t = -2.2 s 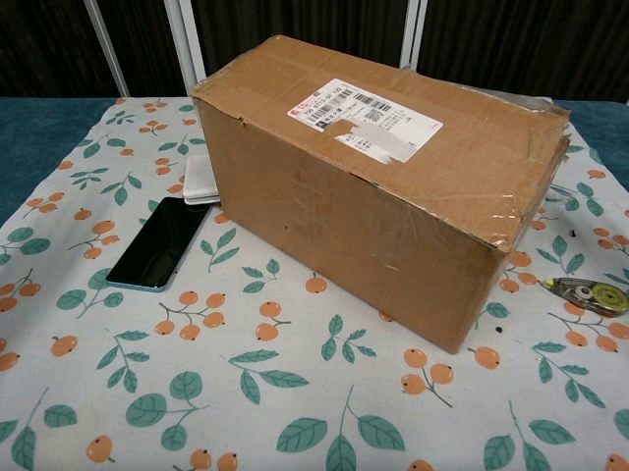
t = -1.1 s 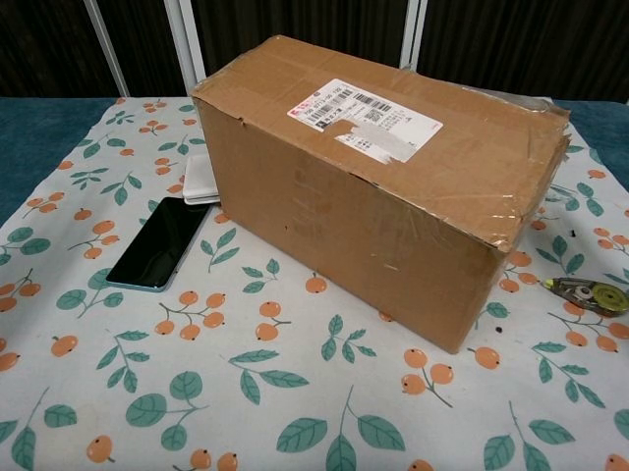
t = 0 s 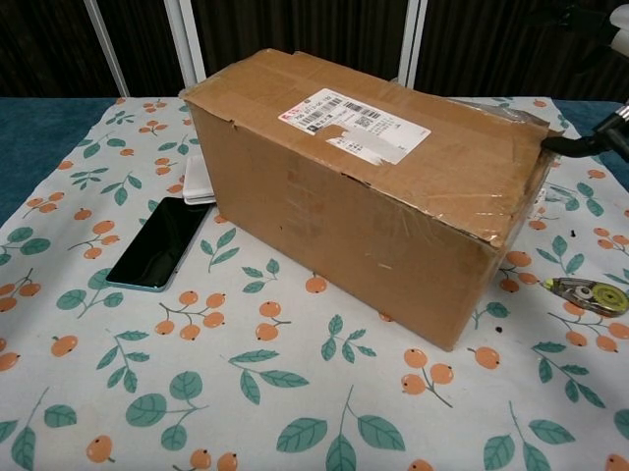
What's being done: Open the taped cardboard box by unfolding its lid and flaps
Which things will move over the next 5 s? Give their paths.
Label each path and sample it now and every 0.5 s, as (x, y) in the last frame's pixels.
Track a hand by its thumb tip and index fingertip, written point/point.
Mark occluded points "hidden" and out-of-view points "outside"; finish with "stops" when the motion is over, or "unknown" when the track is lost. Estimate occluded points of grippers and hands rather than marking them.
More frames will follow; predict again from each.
brown cardboard box: (369, 181) (365, 177) (365, 173) (366, 168) (372, 158) (377, 150) (371, 153) (360, 179) (359, 194) stops
right robot hand: (544, 143)/(528, 20) (539, 144)/(524, 23) (541, 140)/(528, 16) (542, 132)/(536, 3) outside outside outside (454, 79)/(469, 0) (472, 109)/(476, 2) (489, 205)/(467, 32) (493, 214)/(480, 71)

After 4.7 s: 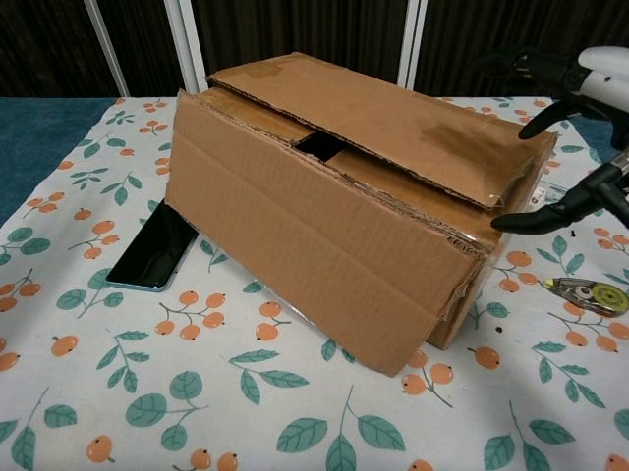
brown cardboard box: (359, 194) (359, 194) (358, 192) (368, 173) (374, 165) (364, 179) (357, 188) stops
right robot hand: (493, 224)/(475, 65) (493, 207)/(484, 75) (494, 174)/(486, 36) (529, 73)/(528, 10) (570, 14)/(572, 0) outside outside outside outside outside outside

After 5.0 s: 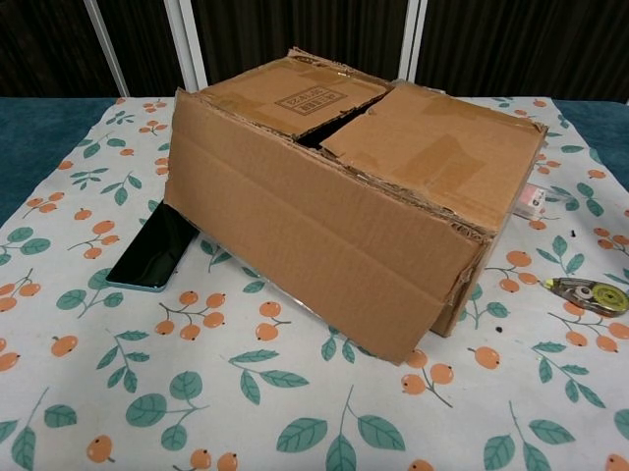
brown cardboard box: (357, 188) (357, 188) (357, 188) (357, 188) (357, 188) (354, 189) (349, 188) (344, 185) (336, 175) stops
left robot hand: outside (186, 10)/(273, 0) (275, 80)/(352, 79) (304, 104)/(378, 103) (296, 123)/(371, 123) (298, 120)/(371, 123) (301, 95)/(374, 99) (295, 49)/(368, 56) (290, 2)/(360, 12) outside outside

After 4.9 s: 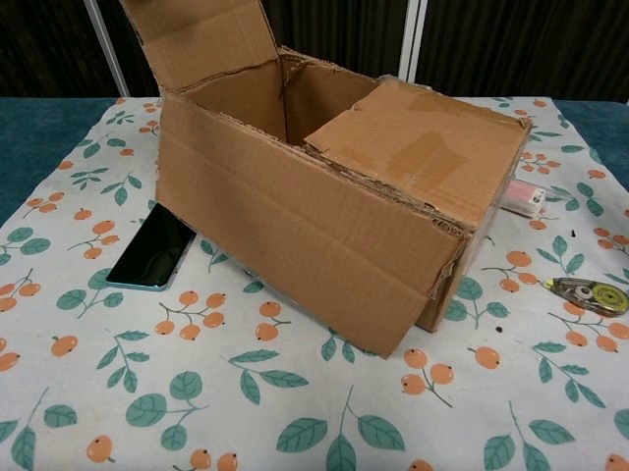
brown cardboard box: (329, 173) (342, 185) (342, 185) (342, 185) (342, 185) (342, 185) (342, 185) (347, 186) (361, 186) (371, 183) (376, 177)
right robot hand: outside outside outside outside outside (362, 41)/(307, 47) (368, 75)/(317, 79) (391, 108)/(344, 108) (414, 104)/(371, 104) (432, 68)/(392, 70) (468, 20)/(432, 24)

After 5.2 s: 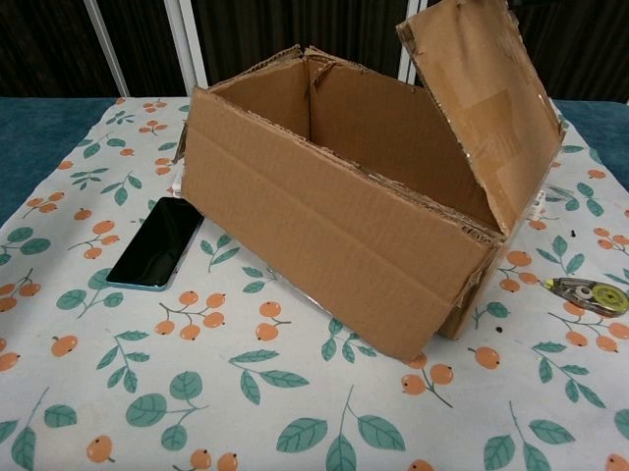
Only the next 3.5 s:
brown cardboard box: (378, 175) (409, 164) (432, 164) (433, 164) (436, 167) (433, 174) (433, 189) (441, 201)

